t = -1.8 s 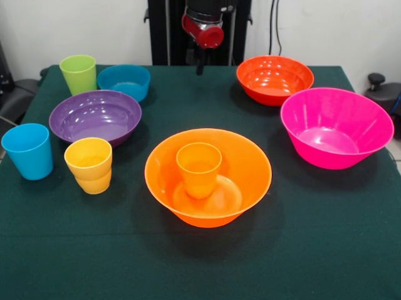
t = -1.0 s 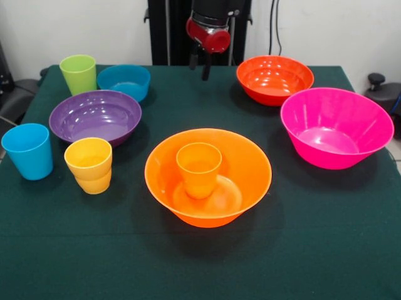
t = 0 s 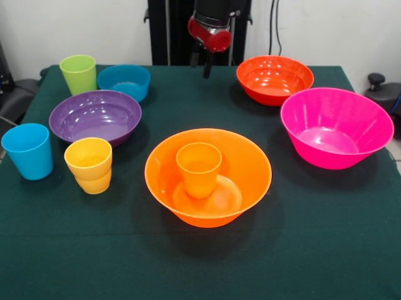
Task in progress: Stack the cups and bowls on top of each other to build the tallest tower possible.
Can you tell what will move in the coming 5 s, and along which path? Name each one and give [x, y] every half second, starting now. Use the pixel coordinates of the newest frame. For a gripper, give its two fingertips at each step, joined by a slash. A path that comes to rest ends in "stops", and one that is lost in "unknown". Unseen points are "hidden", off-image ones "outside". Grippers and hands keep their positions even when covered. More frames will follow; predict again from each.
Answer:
gripper: [204, 76]/[195, 68] [196, 74]/[187, 66] [180, 73]/[173, 64] [192, 84]/[176, 77] [209, 101]/[188, 99] [202, 102]/[180, 101] [175, 83]/[154, 81] [182, 88]/[161, 87] [176, 91]/[156, 89] [156, 89]/[136, 86] [163, 98]/[144, 96]

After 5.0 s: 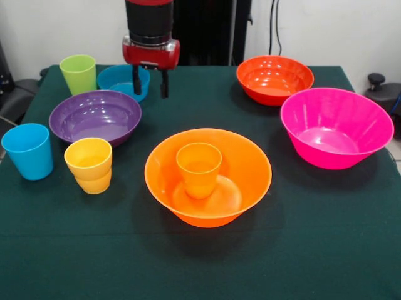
gripper: [162, 97]/[143, 95] [182, 109]/[162, 110] [195, 113]/[175, 118] [190, 109]/[170, 114] [147, 86]/[124, 87] [149, 83]/[128, 82] [154, 88]/[135, 87] [138, 89]/[118, 88] [140, 97]/[121, 97] [147, 100]/[128, 100] [148, 102]/[129, 102]

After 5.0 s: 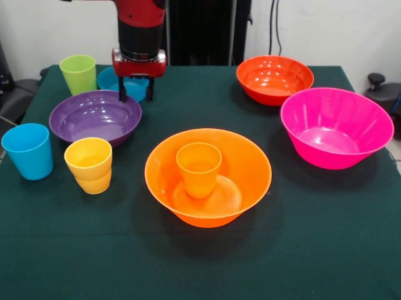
purple bowl: [95, 119] [96, 116] [94, 115] [93, 115] [93, 115] [97, 114] [100, 114] [92, 114] [83, 114] [78, 113] [73, 90]
gripper: [148, 102]/[129, 102] [151, 103]/[132, 103] [153, 105]/[134, 106] [151, 104]/[131, 104] [147, 110]/[127, 109] [145, 118]/[126, 117] [145, 118]/[127, 117] [138, 116]/[120, 115] [124, 119]/[119, 118] [124, 120]/[119, 119] [113, 94]/[113, 94]

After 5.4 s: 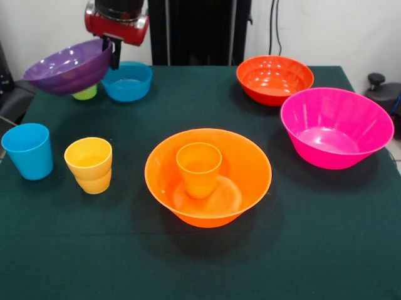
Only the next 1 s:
purple bowl: [68, 67] [108, 63] [148, 64]
gripper: [112, 70]/[112, 70] [145, 64]/[145, 64] [190, 66]/[190, 66]

